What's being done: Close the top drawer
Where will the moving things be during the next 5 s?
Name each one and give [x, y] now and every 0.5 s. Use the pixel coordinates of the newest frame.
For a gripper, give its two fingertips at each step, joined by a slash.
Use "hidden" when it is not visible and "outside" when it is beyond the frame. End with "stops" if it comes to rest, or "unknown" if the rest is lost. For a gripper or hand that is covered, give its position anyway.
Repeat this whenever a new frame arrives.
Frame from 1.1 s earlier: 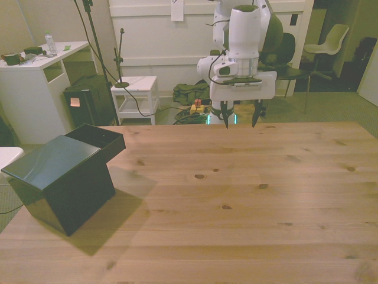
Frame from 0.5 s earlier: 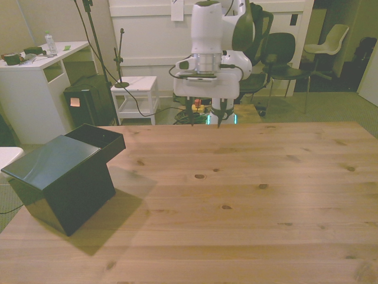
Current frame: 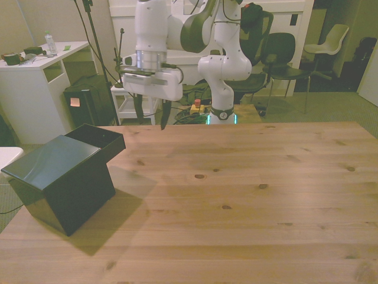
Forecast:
black top drawer: [81, 151] [81, 151] [81, 151] [81, 151] [80, 151] [75, 154] [70, 158] [60, 164] [56, 166] stops
gripper: [141, 122]/[161, 128] [112, 125]/[129, 133] [112, 128]/[131, 136] [119, 133]/[131, 138] [120, 138]/[122, 139] [114, 139]/[114, 139] [104, 145]/[104, 145] [94, 147]/[94, 147] [90, 149]/[90, 149] [88, 150]/[88, 150] [119, 150]/[119, 150]

